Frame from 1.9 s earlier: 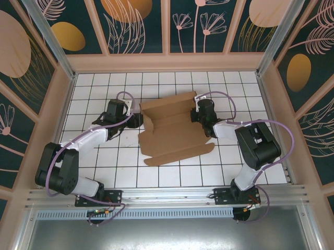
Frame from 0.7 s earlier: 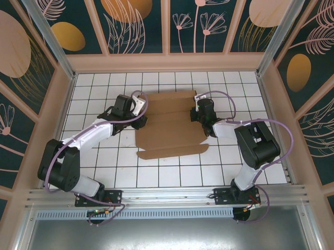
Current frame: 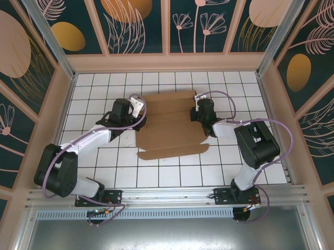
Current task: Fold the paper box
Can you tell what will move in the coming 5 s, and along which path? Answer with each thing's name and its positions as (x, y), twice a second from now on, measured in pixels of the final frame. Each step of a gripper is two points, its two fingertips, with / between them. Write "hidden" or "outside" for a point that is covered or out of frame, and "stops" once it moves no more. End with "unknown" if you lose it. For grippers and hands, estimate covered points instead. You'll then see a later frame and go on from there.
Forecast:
robot's left gripper: (141, 115)/(145, 117) (142, 108)/(149, 111) (140, 120)/(146, 122) (139, 113)/(147, 115) (114, 111)/(120, 110) (126, 118)/(134, 119) (130, 110)/(139, 113) (133, 104)/(143, 109) (138, 100)/(141, 102) stops

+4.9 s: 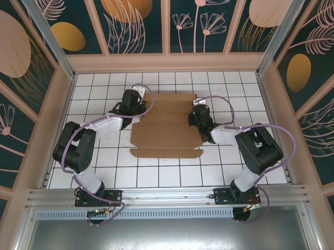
robot's left gripper: (139, 101)/(141, 101) (139, 108)/(144, 109) (139, 107)/(140, 107) (137, 107)/(138, 107) (136, 110)/(143, 111) (134, 108)/(140, 110) (142, 104)/(148, 106) (140, 111)/(147, 112) (143, 108)/(145, 109) (142, 107)/(142, 107) (139, 113)/(144, 114)

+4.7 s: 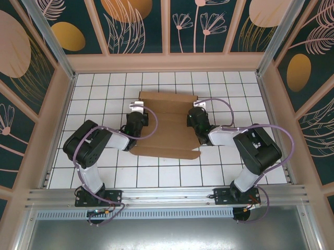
brown cardboard box: (166, 126) (168, 127) (169, 128) (169, 128) (169, 128) (168, 128) (169, 124) (169, 121) (169, 118) (169, 116) (169, 114)
robot's left gripper: (140, 108)/(141, 108) (138, 113)/(145, 114) (131, 108)/(140, 109) (125, 92)/(144, 92) (129, 100)/(147, 98) (129, 105)/(145, 101) (121, 89)/(139, 86) (117, 91)/(136, 89) (109, 83)/(129, 80) (105, 87)/(126, 83) (105, 99)/(125, 96)
robot's right gripper: (194, 113)/(195, 113) (195, 113)/(197, 113) (189, 110)/(201, 109) (195, 96)/(206, 95) (196, 97)/(206, 98) (194, 97)/(205, 99) (182, 93)/(185, 93) (181, 91)/(184, 91) (188, 102)/(195, 103) (175, 105)/(185, 104) (179, 111)/(182, 111)

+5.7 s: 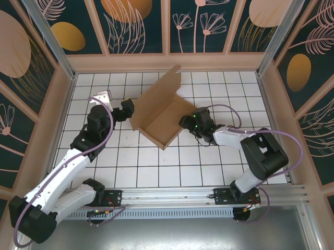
robot's left gripper: (107, 103)/(127, 99) (108, 104)/(127, 100) (108, 104)/(127, 100) (108, 105)/(127, 101) (108, 104)/(127, 100) (108, 104)/(127, 100) (106, 104)/(125, 99) (95, 106)/(115, 99) (96, 106)/(116, 99) (101, 107)/(120, 101) (89, 102)/(105, 89)
robot's right gripper: (182, 122)/(191, 128) (182, 109)/(193, 105) (182, 103)/(190, 99) (186, 104)/(188, 103) (188, 113)/(191, 111) (185, 109)/(192, 106) (188, 120)/(192, 119) (190, 120)/(191, 119) (185, 121)/(191, 119) (192, 95)/(200, 94) (189, 92)/(197, 84)

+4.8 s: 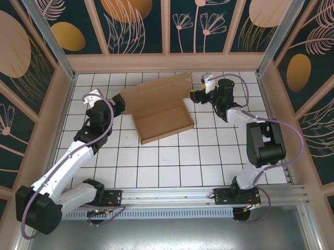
brown cardboard box: (158, 108) (158, 108) (158, 107) (156, 105) (154, 106) (165, 104) (168, 104) (164, 106) (162, 106) (160, 104) (158, 103)
robot's left gripper: (97, 106)/(115, 96) (85, 95)/(97, 81) (118, 86)/(125, 77) (124, 93)/(129, 85) (126, 94)/(131, 86) (115, 91)/(124, 83) (106, 101)/(121, 101) (114, 89)/(128, 97) (125, 94)/(134, 101) (129, 95)/(130, 95) (129, 95)/(129, 95)
robot's right gripper: (191, 91)/(201, 85) (189, 88)/(195, 80) (185, 88)/(188, 82) (181, 87)/(181, 87) (174, 87)/(174, 87) (191, 87)/(191, 87) (193, 94)/(193, 94) (192, 96)/(192, 96) (190, 96)/(191, 96) (188, 96)/(188, 96) (183, 95)/(183, 95)

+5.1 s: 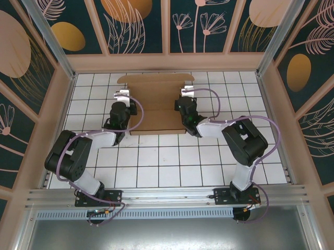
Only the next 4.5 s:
brown cardboard box: (157, 103) (156, 110) (155, 118) (153, 122) (153, 126) (142, 131) (147, 123) (150, 118) (150, 116) (151, 113)
robot's left gripper: (129, 96)/(130, 96) (128, 106)/(130, 106) (127, 112)/(128, 112) (125, 115)/(127, 115) (127, 121)/(129, 121) (130, 124)/(132, 124) (130, 121)/(135, 122) (124, 118)/(132, 118) (110, 108)/(121, 107) (109, 98)/(119, 100)
robot's right gripper: (183, 94)/(183, 94) (185, 103)/(185, 103) (184, 109)/(184, 109) (181, 112)/(181, 112) (181, 116)/(181, 116) (169, 118)/(170, 118) (171, 115)/(171, 115) (183, 109)/(184, 109) (182, 111)/(182, 111) (181, 105)/(185, 101)

